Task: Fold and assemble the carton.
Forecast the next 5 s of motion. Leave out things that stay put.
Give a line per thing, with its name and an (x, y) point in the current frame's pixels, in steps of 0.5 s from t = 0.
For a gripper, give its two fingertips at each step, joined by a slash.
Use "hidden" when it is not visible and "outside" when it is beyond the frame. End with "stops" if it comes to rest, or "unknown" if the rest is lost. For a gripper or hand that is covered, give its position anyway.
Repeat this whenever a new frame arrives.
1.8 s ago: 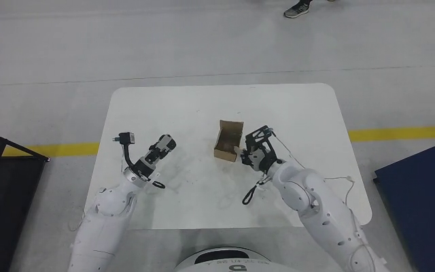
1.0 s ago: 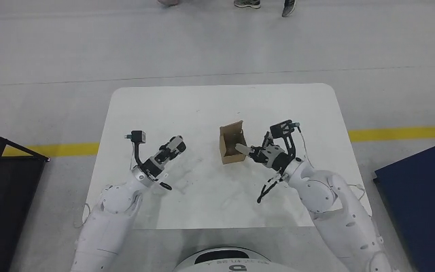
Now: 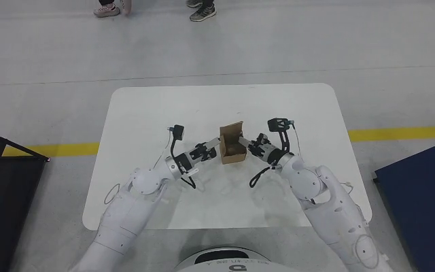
robot's left gripper: (214, 148)/(219, 139) (214, 148)/(220, 140) (214, 147)/(219, 138) (211, 145)/(216, 136) (203, 142)/(210, 134) (208, 143)/(212, 139) (212, 152)/(221, 147) (215, 148)/(224, 144) (213, 147)/(214, 147) (208, 144)/(213, 144) (171, 139)/(195, 131)
robot's right gripper: (238, 139)/(258, 138) (238, 134)/(259, 134) (233, 141)/(251, 141) (239, 142)/(240, 142) (239, 140)/(247, 141) (235, 143)/(255, 147) (229, 148)/(247, 150) (231, 142)/(245, 146) (231, 145)/(240, 148) (247, 141)/(253, 141) (244, 147)/(255, 140)

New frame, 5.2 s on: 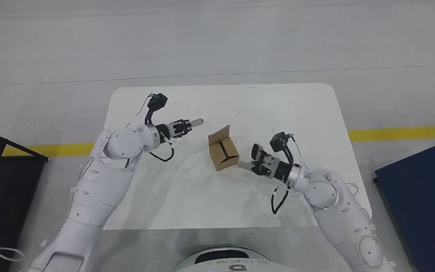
small brown cardboard carton: (223, 150) (224, 152) (224, 153) (224, 154) (224, 154) (225, 151) (226, 147) (226, 147) (216, 145) (214, 147) (219, 147)
robot's left gripper: (180, 129)/(204, 122) (205, 139)/(229, 132) (204, 151)/(228, 147) (208, 155)/(229, 153) (209, 157)/(227, 155) (209, 155)/(227, 154) (193, 141)/(215, 135) (167, 147)/(183, 139) (164, 153)/(180, 146) (159, 153)/(175, 146) (158, 153)/(174, 146)
robot's right gripper: (238, 166)/(252, 148) (232, 165)/(253, 142) (240, 164)/(254, 144) (234, 169)/(251, 146) (225, 167)/(241, 148) (234, 157)/(245, 146) (231, 162)/(254, 136) (230, 161)/(241, 128) (224, 160)/(225, 137) (221, 160)/(219, 134) (214, 148)/(213, 147)

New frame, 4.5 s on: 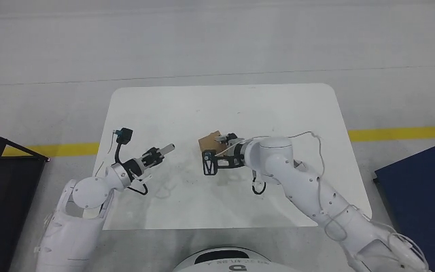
small brown cardboard carton: (214, 147) (219, 147) (224, 147) (227, 149) (228, 147) (232, 137) (232, 137) (232, 137) (235, 132) (239, 127) (237, 127)
robot's right gripper: (221, 160)/(219, 134) (214, 148)/(213, 147) (224, 137)/(224, 136) (237, 144)/(238, 143) (243, 150)/(246, 141) (224, 161)/(239, 129) (220, 138)/(242, 115) (223, 136)/(242, 116) (228, 129)/(237, 118) (234, 121)/(236, 119) (226, 127)/(235, 116)

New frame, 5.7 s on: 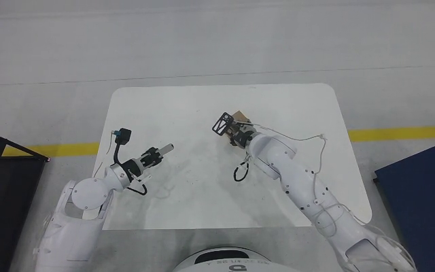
small brown cardboard carton: (238, 128) (232, 137) (226, 151) (224, 157) stops
robot's left gripper: (158, 153)/(174, 146) (158, 153)/(174, 146) (158, 153)/(174, 146) (158, 153)/(174, 146) (158, 153)/(174, 146) (158, 153)/(174, 146) (171, 150)/(187, 145) (186, 148)/(205, 144) (200, 151)/(217, 146) (204, 153)/(220, 148) (202, 149)/(216, 145)
robot's right gripper: (225, 134)/(236, 121) (220, 148)/(228, 132) (217, 171)/(220, 152) (210, 156)/(210, 156) (213, 161)/(213, 161) (221, 141)/(221, 140) (227, 158)/(227, 158) (227, 157)/(227, 156) (234, 166)/(234, 165) (233, 167)/(233, 167) (259, 153)/(259, 153)

